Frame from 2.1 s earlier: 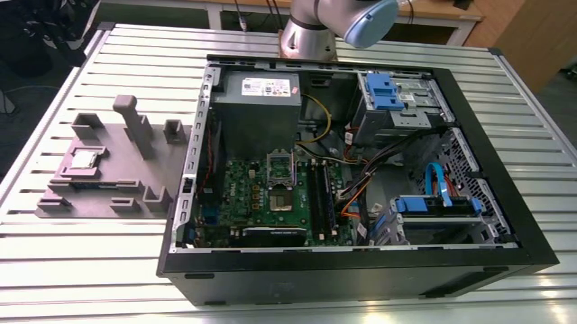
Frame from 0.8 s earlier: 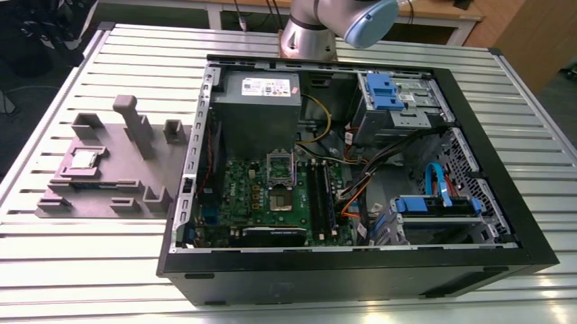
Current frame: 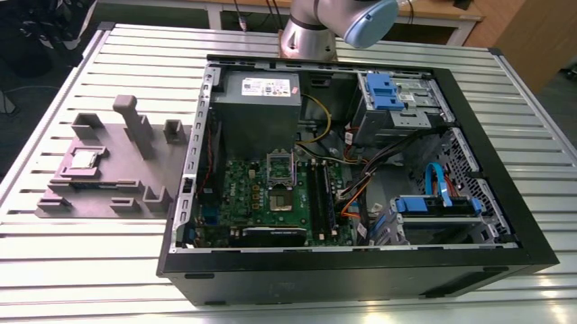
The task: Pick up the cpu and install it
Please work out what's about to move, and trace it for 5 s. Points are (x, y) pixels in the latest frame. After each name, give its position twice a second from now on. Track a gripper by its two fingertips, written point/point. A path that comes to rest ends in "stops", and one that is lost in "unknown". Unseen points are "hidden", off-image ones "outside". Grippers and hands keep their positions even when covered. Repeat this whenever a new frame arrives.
gripper: (77, 69)/(77, 69) (76, 69)/(76, 69) (73, 69)/(73, 69) (70, 68)/(70, 68) (68, 68)/(68, 68) (67, 68)/(66, 68) (66, 68)/(65, 68) (64, 68)/(64, 68) (63, 68)/(62, 68) (61, 68)/(61, 68) (58, 68)/(57, 68)

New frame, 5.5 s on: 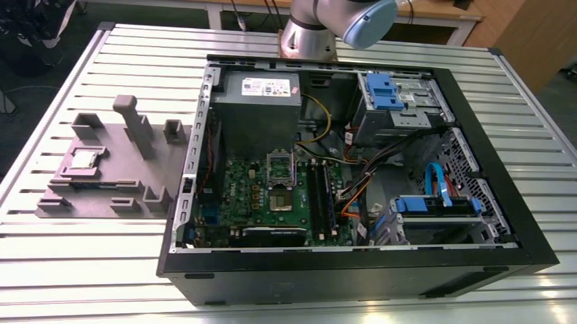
gripper: (58, 68)/(57, 68) (56, 68)/(56, 68) (52, 68)/(52, 68) (49, 68)/(49, 68) (37, 68)/(36, 68) (28, 68)/(27, 68) (22, 69)/(21, 68) (21, 69)/(21, 69) (21, 69)/(21, 69) (22, 69)/(19, 69) (30, 70)/(12, 68)

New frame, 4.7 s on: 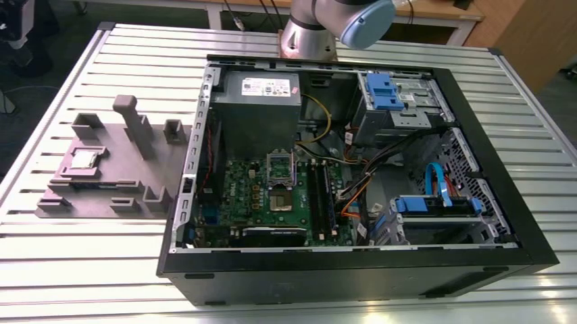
gripper: (25, 69)/(17, 69) (33, 69)/(8, 67) (38, 69)/(2, 66) (40, 70)/outside (40, 70)/outside (41, 72)/(1, 70) stops

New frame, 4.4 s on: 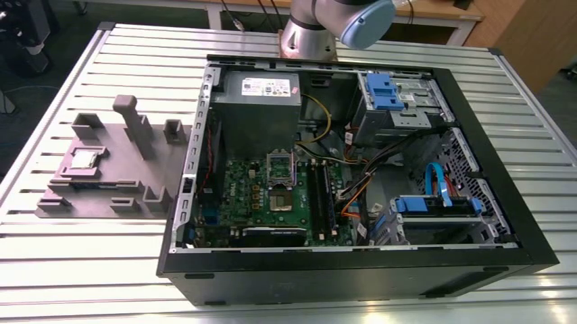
gripper: (43, 74)/(3, 72) (43, 74)/(4, 72) (44, 75)/(4, 73) (46, 78)/(7, 76) (53, 88)/(15, 86) (54, 88)/(16, 86) (56, 91)/(19, 89) (58, 95)/(21, 94) stops

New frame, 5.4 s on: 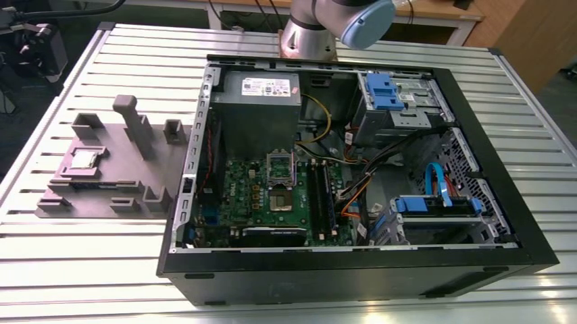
gripper: (60, 98)/(24, 97) (61, 99)/(24, 97) (61, 99)/(25, 98) (62, 100)/(26, 99) (62, 101)/(26, 99) (62, 101)/(26, 99) (63, 102)/(27, 100) (65, 104)/(29, 103) (68, 108)/(32, 107) (69, 110)/(34, 109) (72, 115)/(37, 114)

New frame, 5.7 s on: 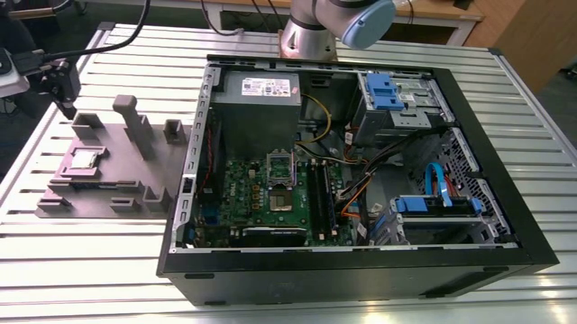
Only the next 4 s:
gripper: (75, 122)/(40, 121) (79, 126)/(45, 126) (82, 129)/(49, 129) (82, 132)/(49, 132) (84, 135)/(50, 135) (86, 138)/(53, 138) (88, 141)/(56, 141) stops

